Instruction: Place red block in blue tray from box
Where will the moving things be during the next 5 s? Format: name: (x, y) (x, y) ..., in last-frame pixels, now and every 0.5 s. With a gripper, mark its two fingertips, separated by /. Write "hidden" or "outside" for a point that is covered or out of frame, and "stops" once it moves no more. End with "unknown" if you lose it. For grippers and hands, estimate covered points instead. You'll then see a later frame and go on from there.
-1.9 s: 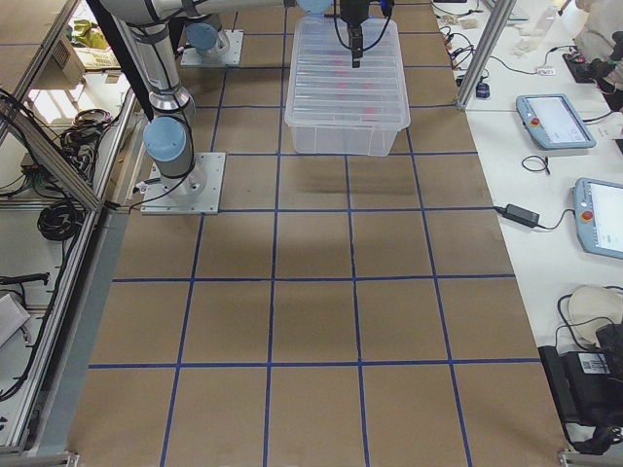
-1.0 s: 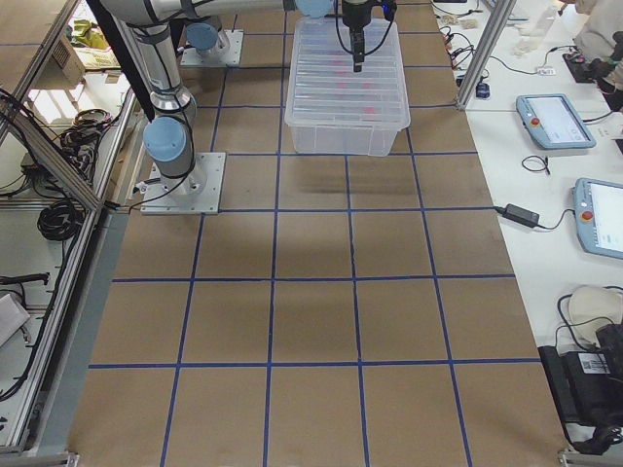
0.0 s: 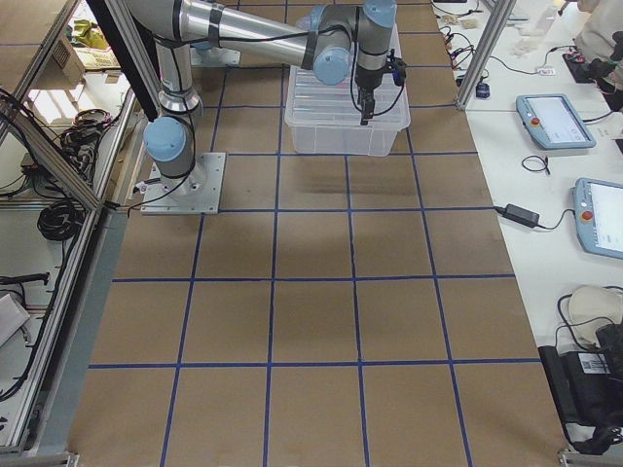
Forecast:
clear plastic box lid: (347, 71) (347, 71) (347, 71) (347, 76) (348, 84) (348, 92) (348, 99) (347, 108) (347, 117) (346, 121) (346, 124)
robot's left gripper: outside outside outside outside outside outside outside outside outside/(336, 7) (343, 15)/(335, 27) (344, 31)/(336, 41)
robot's right gripper: (361, 102)/(364, 122) (361, 117)/(364, 137) (358, 124)/(360, 144) (359, 130)/(361, 151) (360, 139)/(364, 161) (360, 151)/(365, 174) (360, 163)/(366, 186) (358, 175)/(364, 200) (357, 180)/(363, 205) stops

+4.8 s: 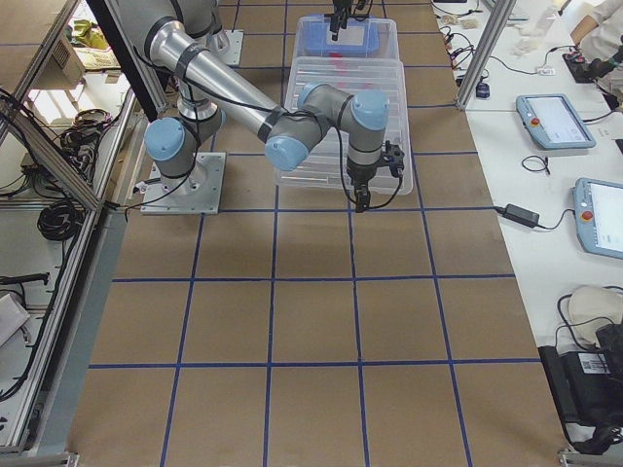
robot's left gripper: (344, 26)/(335, 37) (344, 38)/(336, 48) (345, 47)/(336, 58) (345, 54)/(336, 64) (344, 58)/(335, 68) (345, 62)/(335, 72) (341, 68)/(338, 71) (345, 60)/(342, 63) (350, 34)/(348, 38) (352, 3)/(351, 6) outside
robot's right gripper: (356, 186)/(360, 212) (362, 179)/(366, 204) (362, 144)/(367, 169) (362, 100)/(364, 123) (358, 70)/(357, 90) (355, 57)/(351, 76) stops

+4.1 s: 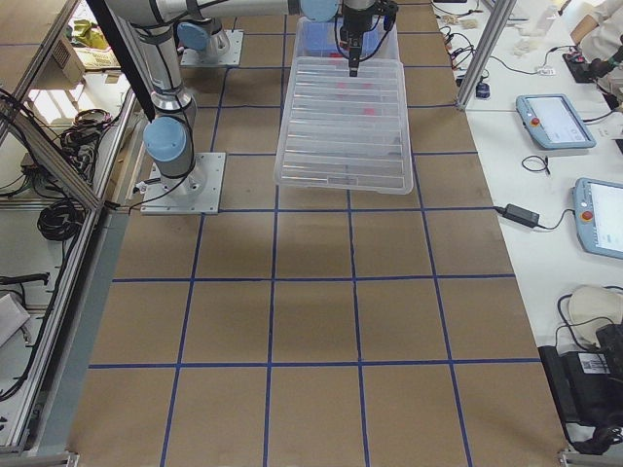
robot's left gripper: (351, 25)/(349, 29) outside/(352, 0) outside outside/(350, 3) (347, 14)/(348, 17) (346, 22)/(346, 25) (345, 25)/(345, 28) (347, 15)/(348, 23) outside outside outside
robot's right gripper: (356, 57)/(354, 76) (356, 58)/(354, 77) (356, 58)/(354, 77) (356, 58)/(354, 78) (356, 58)/(353, 77) (356, 58)/(354, 77) (356, 58)/(354, 77) (356, 58)/(354, 77) (356, 58)/(354, 77) (361, 70)/(362, 90) (364, 93)/(367, 116)

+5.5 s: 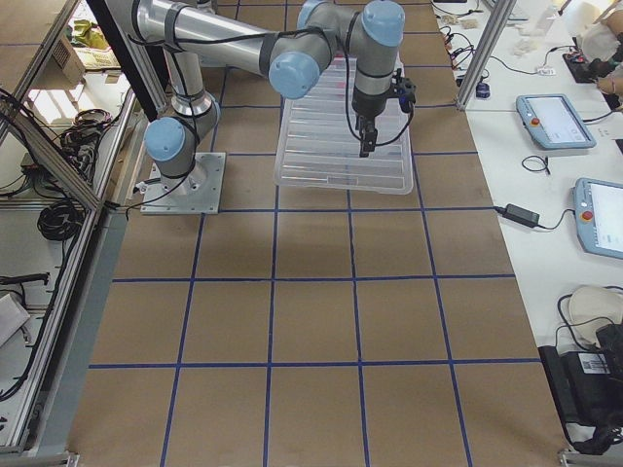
clear plastic box lid: (346, 124) (346, 124) (346, 124) (346, 124) (347, 112) (347, 101) (347, 89) (347, 78) (347, 72) stops
robot's right gripper: (360, 132)/(364, 158) (346, 186)/(352, 214) (340, 197)/(345, 225) (344, 195)/(347, 223) (349, 181)/(354, 208) (354, 164)/(359, 189) (356, 148)/(361, 172) (357, 134)/(360, 157) (358, 127)/(360, 150) (366, 123)/(369, 146) (363, 89)/(365, 112)

